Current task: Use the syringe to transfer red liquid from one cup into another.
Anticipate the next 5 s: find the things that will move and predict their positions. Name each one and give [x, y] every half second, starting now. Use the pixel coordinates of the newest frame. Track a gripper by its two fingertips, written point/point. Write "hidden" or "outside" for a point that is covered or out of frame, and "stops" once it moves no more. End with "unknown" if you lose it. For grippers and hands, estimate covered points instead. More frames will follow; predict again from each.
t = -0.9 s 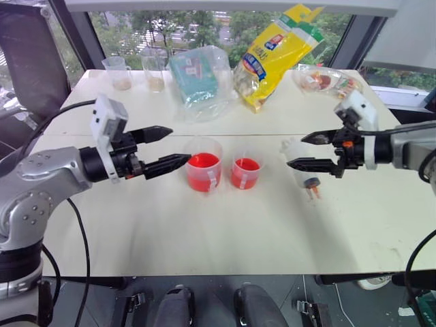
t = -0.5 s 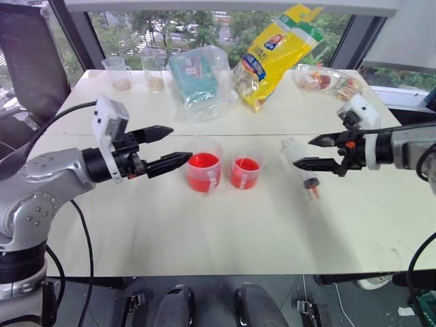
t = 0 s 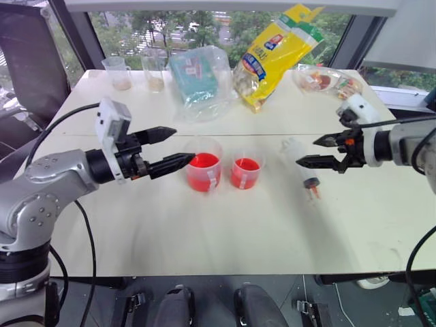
large clear plastic syringe: [302, 166] [302, 166] [300, 153] [297, 140] [266, 120] [234, 131] [201, 142] [201, 142] [201, 141] [201, 140] [199, 137]
left gripper: [177, 131]/[196, 155] [182, 132]/[199, 157] [179, 130]/[197, 155] [176, 127]/[195, 152] [176, 119]/[195, 143] [183, 115]/[200, 139] [189, 112]/[206, 136] [193, 113]/[207, 130] [198, 112]/[207, 122] [199, 110]/[205, 113] [195, 103]/[203, 108]
right gripper: [313, 143]/[296, 161] [304, 155]/[289, 160] [300, 146]/[286, 149] [295, 136]/[284, 138] [266, 113]/[253, 120] [236, 124]/[222, 134] [206, 136]/[191, 149] stops

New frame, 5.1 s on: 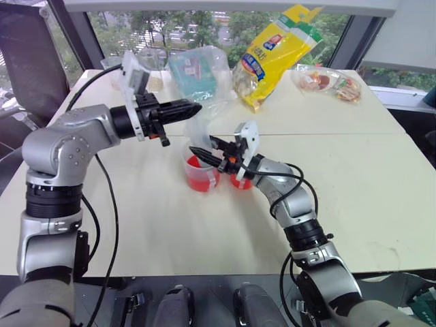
large clear plastic syringe: [199, 137] [198, 135] [204, 117] [255, 67] [250, 114] [250, 117] [250, 119] [251, 121] [249, 123] [250, 122] [255, 117]
left gripper: [194, 102]/[202, 106] [191, 98]/[200, 106] [167, 105]/[184, 124] [170, 108]/[189, 129] [204, 80]/[222, 102] [244, 82]/[259, 103] [258, 80]/[271, 93] [256, 82]/[263, 86] [253, 89]/[261, 94] [253, 91]/[262, 99] [246, 88]/[259, 107]
right gripper: [206, 135]/[189, 147] [205, 134]/[188, 146] [211, 114]/[191, 125] [262, 70]/[238, 76] [255, 116]/[236, 124] [255, 117]/[236, 125] [255, 119]/[236, 127] [257, 121]/[237, 129] [255, 119]/[234, 129] [256, 115]/[235, 124] [262, 109]/[240, 118]

